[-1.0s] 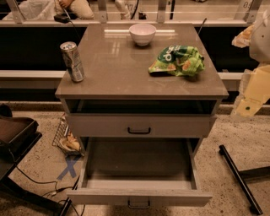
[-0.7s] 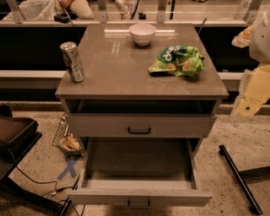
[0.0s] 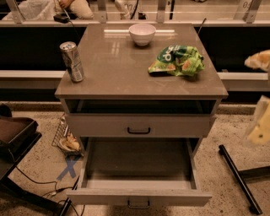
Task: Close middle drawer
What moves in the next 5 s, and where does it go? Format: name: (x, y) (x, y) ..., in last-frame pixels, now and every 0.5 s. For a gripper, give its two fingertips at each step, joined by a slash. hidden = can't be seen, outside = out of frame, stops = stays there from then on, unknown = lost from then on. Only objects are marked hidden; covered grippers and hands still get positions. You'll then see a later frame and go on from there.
robot gripper: (246, 63)/(247, 143) (239, 96)/(236, 176) (231, 115)/(223, 190) (226, 126)/(216, 197) (215, 140)/(204, 205) (202, 166)/(197, 199) (195, 192)/(194, 197) (194, 196)/(193, 200) (191, 198)/(189, 202) (186, 200)/(185, 203) (184, 203)/(183, 207)

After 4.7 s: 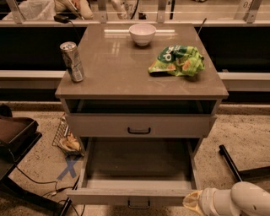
grey drawer with black handle: (139, 174) (139, 174) (139, 170) (139, 165) (140, 160) (140, 155) (139, 151) (139, 149) (139, 147) (139, 145) (139, 144)
robot gripper: (184, 200)/(183, 204) (183, 204)/(183, 209) (179, 201)/(179, 205) (173, 193)/(173, 197) (167, 185)/(167, 189) (163, 178)/(163, 182) (158, 171)/(158, 174) (155, 166)/(155, 169) (154, 164)/(154, 167) (154, 163)/(154, 166) (154, 159)/(154, 163)

